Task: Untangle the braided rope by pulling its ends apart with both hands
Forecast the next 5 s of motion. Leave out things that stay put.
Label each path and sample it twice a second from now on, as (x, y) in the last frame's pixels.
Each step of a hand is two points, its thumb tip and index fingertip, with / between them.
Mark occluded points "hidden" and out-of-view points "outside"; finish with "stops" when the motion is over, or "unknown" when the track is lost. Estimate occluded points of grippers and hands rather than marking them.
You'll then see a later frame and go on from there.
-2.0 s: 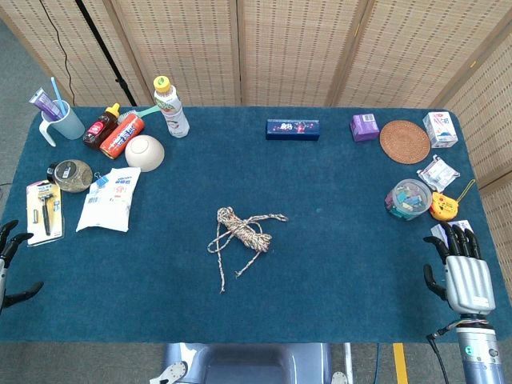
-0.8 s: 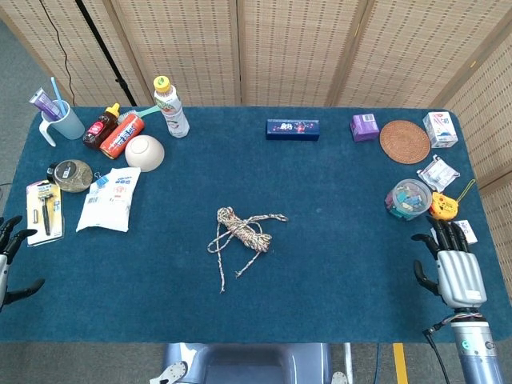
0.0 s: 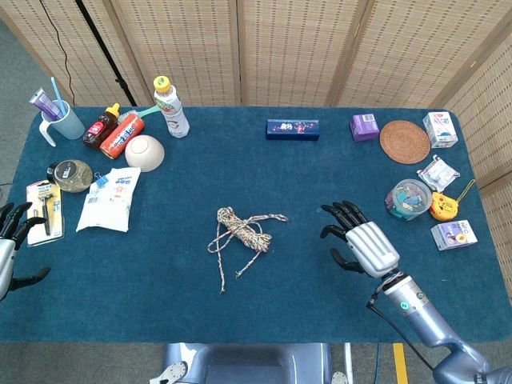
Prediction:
braided rope bundle: (242, 234) (242, 234) (242, 234) (242, 234) (242, 234) (242, 234) (242, 234) (242, 233) (243, 229) (247, 223) (247, 223)
left robot hand: (50, 268)/(46, 220) (50, 270)/(46, 222) (44, 271)/(41, 222) (35, 275)/(30, 225) (30, 277)/(24, 228) (29, 277)/(23, 228) (29, 277)/(24, 227) (28, 278)/(22, 229) (28, 279)/(22, 230) (32, 279)/(26, 230) (32, 279)/(27, 231)
right robot hand: (332, 250)/(322, 237) (289, 262)/(279, 254) (271, 265)/(262, 256) (259, 268)/(250, 258) (250, 267)/(242, 258) (248, 265)/(241, 256) (247, 263)/(240, 255) (247, 260)/(240, 253) (259, 246)/(249, 239) (270, 234)/(261, 227) (265, 249)/(256, 242)

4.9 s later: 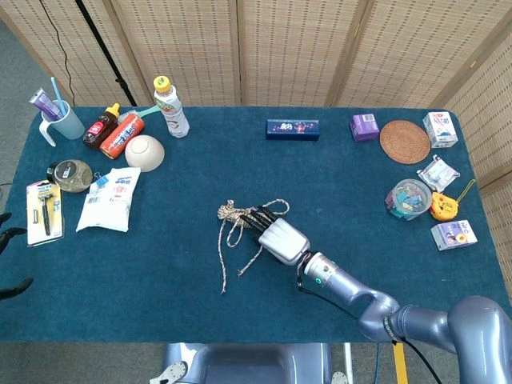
left robot hand: (33, 279)/(27, 230) (31, 281)/(25, 232) (29, 281)/(24, 233) (29, 281)/(24, 233) (31, 281)/(26, 232) (32, 281)/(27, 232) (30, 281)/(25, 233) (30, 282)/(24, 233) (30, 280)/(25, 232) (33, 279)/(29, 230) (54, 277)/(58, 235)
right robot hand: (266, 247)/(258, 240) (259, 254)/(250, 248) (254, 256)/(247, 251) (254, 260)/(247, 254) (256, 262)/(250, 257) (257, 263)/(252, 258) (256, 263)/(252, 259) (256, 263)/(252, 259) (256, 263)/(253, 259) (256, 261)/(253, 257) (260, 258)/(256, 254)

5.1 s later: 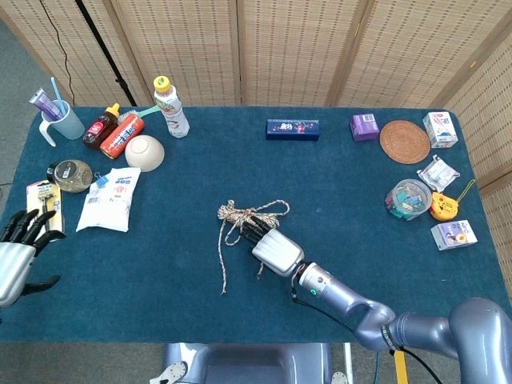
left robot hand: (59, 277)/(66, 236) (118, 265)/(135, 239) (152, 258)/(167, 244) (178, 259)/(190, 250) (194, 256)/(206, 249) (210, 252)/(219, 247) (219, 251)/(228, 246) (223, 250)/(231, 246) stops
right robot hand: (262, 258)/(257, 253) (267, 255)/(262, 250) (277, 253)/(272, 247) (281, 253)/(276, 247) (284, 251)/(279, 246) (289, 250)/(284, 244) (291, 248)/(286, 242) stops

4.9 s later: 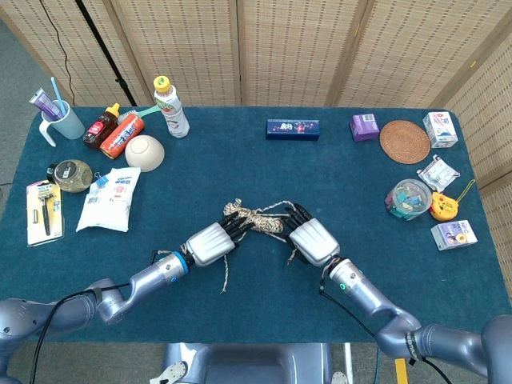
braided rope bundle: (255, 225) (255, 225) (255, 224) (254, 223) (253, 227) (253, 229) (250, 227) (242, 229) (225, 225) stops
left robot hand: (227, 251)/(233, 249) (227, 251)/(231, 249) (221, 247)/(226, 244) (202, 230)/(206, 227) (164, 214)/(168, 210) (126, 201)/(130, 196) (93, 195)/(96, 190) (58, 190)/(62, 185) (23, 188)/(26, 183) (12, 188)/(15, 183) (73, 191)/(77, 186)
right robot hand: (294, 248)/(289, 242) (294, 247)/(290, 242) (294, 247)/(290, 242) (300, 243)/(296, 237) (314, 236)/(310, 230) (332, 229)/(329, 223) (352, 224)/(348, 218) (366, 220)/(364, 214) (381, 216)/(378, 210) (385, 214)/(382, 208) (356, 218)/(352, 210)

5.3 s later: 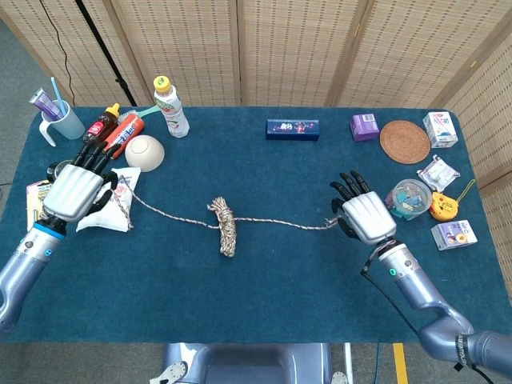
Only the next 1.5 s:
left robot hand: (110, 192)/(114, 187) (115, 209)/(128, 162) (68, 225)/(70, 176) (20, 258)/(15, 214)
right robot hand: (339, 220)/(334, 211) (348, 230)/(332, 180) (386, 234)/(381, 182) (417, 255)/(419, 206)

